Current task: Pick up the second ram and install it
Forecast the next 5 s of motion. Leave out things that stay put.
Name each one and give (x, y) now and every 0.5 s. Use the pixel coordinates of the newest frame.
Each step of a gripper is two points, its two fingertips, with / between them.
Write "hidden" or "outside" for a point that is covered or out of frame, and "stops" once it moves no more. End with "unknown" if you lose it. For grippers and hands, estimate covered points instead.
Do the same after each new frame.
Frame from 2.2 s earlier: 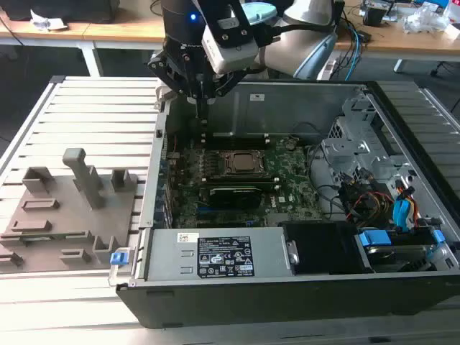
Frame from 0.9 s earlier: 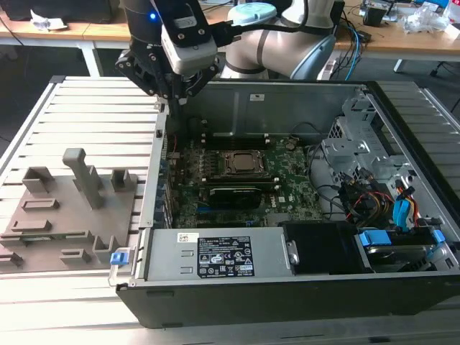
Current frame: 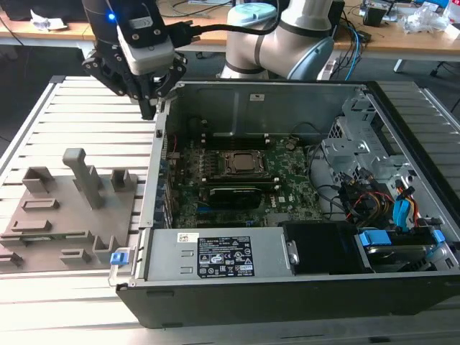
black robot gripper: (145, 119)/(151, 119) (135, 119)/(140, 119) (125, 120)/(131, 120) (115, 120)/(121, 120) (105, 121)/(111, 121) (94, 121)/(100, 121) (83, 122)/(89, 122) (70, 122)/(76, 122) (59, 123)/(64, 123) (46, 123)/(52, 123) (34, 124)/(40, 123)

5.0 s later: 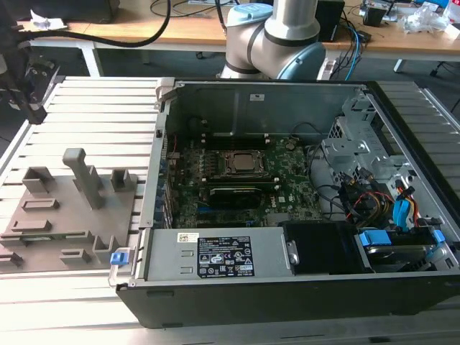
black robot gripper: (34, 124)/(40, 123) (26, 130)/(31, 129) (19, 138)/(24, 138) (14, 145)/(20, 145) (12, 147)/(18, 147) stops

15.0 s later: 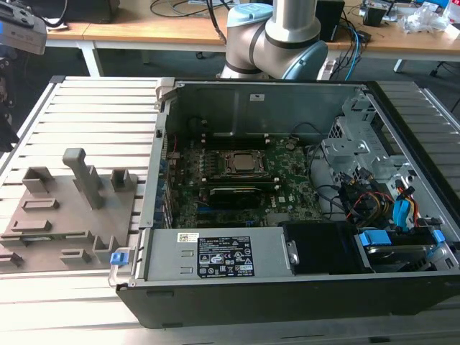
black robot gripper: (9, 150)/(17, 140) (9, 153)/(18, 140) (9, 156)/(20, 141) (10, 159)/(22, 142) (11, 161)/(23, 144) (14, 164)/(25, 147) (16, 167)/(27, 150) (18, 169)/(28, 152) (19, 170)/(29, 154) (20, 172)/(31, 156) (23, 176)/(34, 159)

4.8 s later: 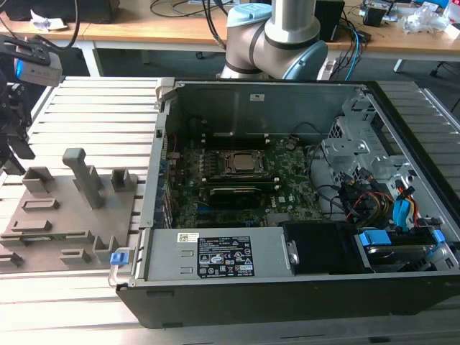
black robot gripper: (22, 173)/(32, 157) (24, 178)/(35, 161) (26, 180)/(37, 164) (28, 182)/(39, 166) (30, 185)/(40, 169) (32, 187)/(42, 171) (34, 189)/(43, 173) (35, 192)/(45, 176) (37, 194)/(46, 178) (39, 199)/(47, 183) (39, 210)/(47, 194)

